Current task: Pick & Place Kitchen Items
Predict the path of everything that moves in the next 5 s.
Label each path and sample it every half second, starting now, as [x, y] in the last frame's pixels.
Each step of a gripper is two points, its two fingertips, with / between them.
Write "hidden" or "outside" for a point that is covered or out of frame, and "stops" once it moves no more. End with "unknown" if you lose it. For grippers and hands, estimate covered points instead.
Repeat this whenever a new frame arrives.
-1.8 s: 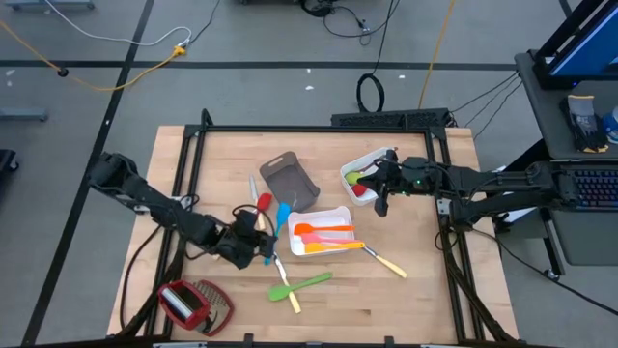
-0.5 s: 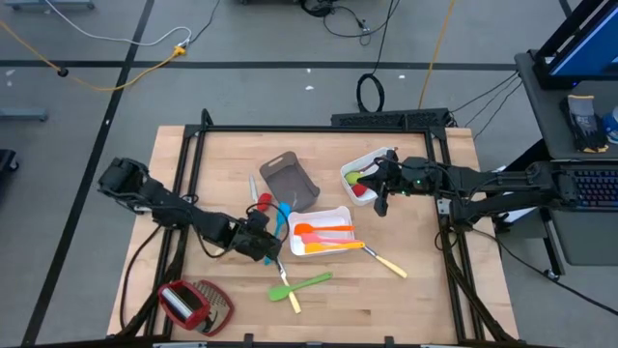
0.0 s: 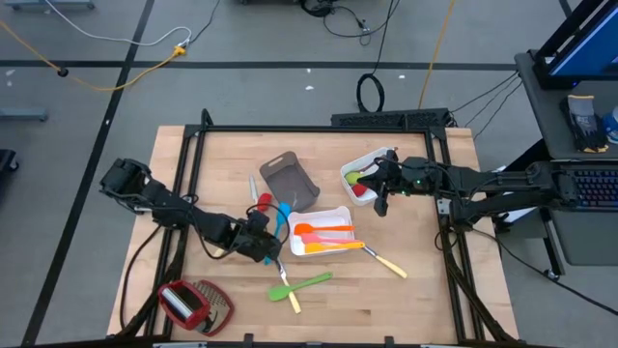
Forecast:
blue spatula: [277, 230] [276, 228] [274, 226] [279, 212] [292, 189] [307, 173] [317, 166] [321, 160] [323, 159] [325, 162] [326, 164]
robot's left gripper: [272, 234]/[280, 240] [279, 236]/[281, 237] [279, 238]/[280, 238] [288, 213]/[288, 214] [305, 191]/[305, 191] [320, 172]/[320, 173] [333, 168]/[333, 168] [331, 159]/[332, 160] [338, 166]/[339, 167] stops
robot's right gripper: [357, 180]/[357, 180] [357, 181]/[357, 180] [357, 181]/[357, 180] [356, 181]/[356, 180] [337, 197]/[337, 196] [327, 201]/[327, 190] [326, 190]/[330, 176] [326, 191]/[329, 177] [322, 188]/[326, 174] [325, 179]/[329, 172] [327, 179]/[328, 178]

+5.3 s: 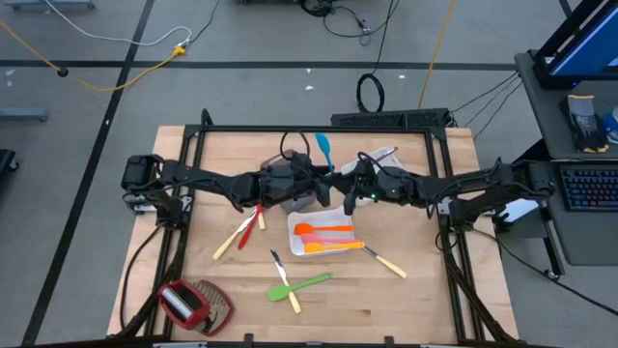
blue spatula: [328, 163] [339, 152] [340, 178] [346, 202] [349, 221] [349, 232] [341, 233] [334, 234] [330, 235] stops
robot's left gripper: [335, 167]/[342, 173] [321, 185]/[331, 196] [291, 176]/[303, 187] [287, 189]/[296, 199] [283, 194]/[290, 205] stops
robot's right gripper: [329, 177]/[330, 176] [341, 168]/[341, 167] [347, 193]/[348, 192] [355, 208]/[355, 206] [364, 231]/[364, 229] [373, 235]/[373, 233] [362, 232]/[362, 230] [356, 234]/[356, 232] [348, 236]/[349, 231] [362, 236]/[363, 227] [361, 220]/[362, 211]

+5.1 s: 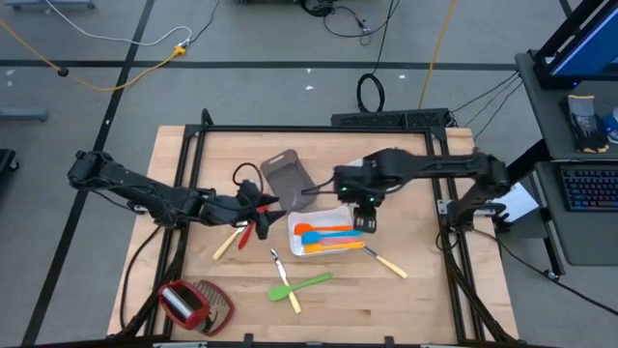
red spatula: [255, 218] [255, 218] [255, 218] [256, 219] [256, 219] [258, 220] [262, 223] [260, 217] [287, 190] [300, 166] [311, 172]
robot's left gripper: [280, 199]/[287, 212] [264, 215]/[273, 225] [247, 221]/[259, 229] [248, 213]/[260, 222] [248, 222]/[259, 233] [252, 225]/[261, 237] [256, 229]/[258, 231] [253, 225]/[253, 226] [286, 201]/[286, 201] [300, 176]/[300, 176] [314, 184]/[314, 184]
robot's right gripper: [360, 216]/[362, 207] [359, 209]/[360, 201] [359, 206]/[359, 198] [360, 206]/[361, 198] [360, 206]/[361, 198] [360, 206]/[361, 198] [360, 205]/[360, 198] [360, 205]/[360, 198] [355, 203]/[355, 195] [333, 200]/[331, 191] [324, 211]/[318, 194]

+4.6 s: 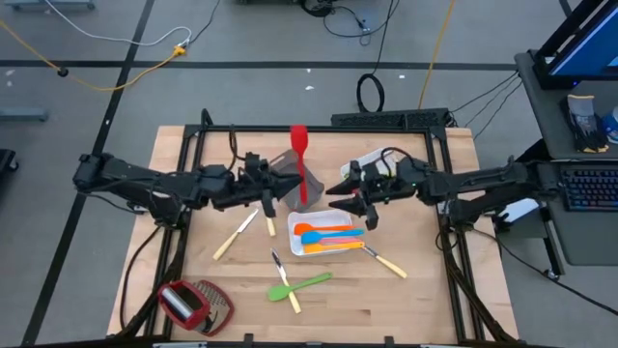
red spatula: [301, 161] [313, 175] [316, 174] [322, 174] [322, 174] [327, 173] [342, 180] [358, 209] [369, 234] [358, 240] [345, 232]
robot's left gripper: [302, 174]/[302, 174] [314, 186]/[314, 186] [318, 189]/[318, 189] [323, 187]/[323, 187] [324, 189]/[324, 189] [324, 192]/[325, 196] [319, 202]/[322, 212] stops
robot's right gripper: [329, 203]/[326, 193] [324, 212]/[318, 193] [321, 208]/[316, 190] [317, 202]/[314, 189] [316, 195]/[316, 194] [319, 198]/[319, 196] [346, 194]/[346, 192] [370, 227]/[370, 225] [393, 254]/[393, 253] [386, 263]/[387, 262] [358, 246]/[359, 246]

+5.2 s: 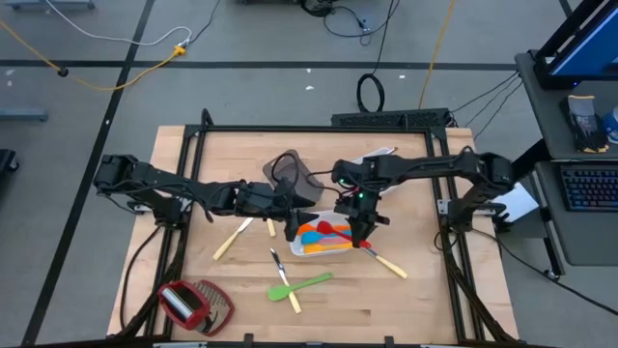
robot's right gripper: [354, 247]/[355, 247] [343, 248]/[345, 248] [336, 242]/[340, 243] [342, 240]/[346, 241] [362, 243]/[365, 243] [388, 249]/[390, 246] [389, 245]/[392, 240] [389, 250]/[391, 239] [387, 259]/[390, 247] [389, 263]/[392, 252] [389, 264]/[392, 252]

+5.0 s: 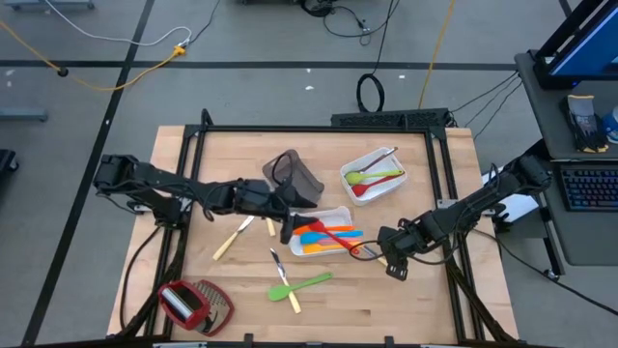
cream-handled knife: [379, 257] [379, 257] [379, 257] [378, 257] [387, 258] [398, 259] [410, 261] [394, 255] [371, 244] [346, 216] [322, 189]
robot's left gripper: [318, 205]/[319, 219] [297, 211]/[295, 225] [269, 196]/[269, 209] [266, 200]/[266, 213] [266, 207]/[264, 220] [266, 207]/[264, 220] [266, 207]/[264, 219] [266, 205]/[264, 216] [265, 198]/[262, 210] [266, 192]/[263, 203] [294, 189]/[292, 201]
robot's right gripper: [389, 264]/[392, 252] [388, 264]/[391, 253] [388, 269]/[391, 258] [389, 270]/[393, 259] [391, 268]/[392, 264] [405, 262]/[406, 260] [421, 271]/[422, 269] [415, 276]/[416, 274] [379, 257]/[377, 256] [338, 222]/[337, 221] [325, 201]/[323, 200]

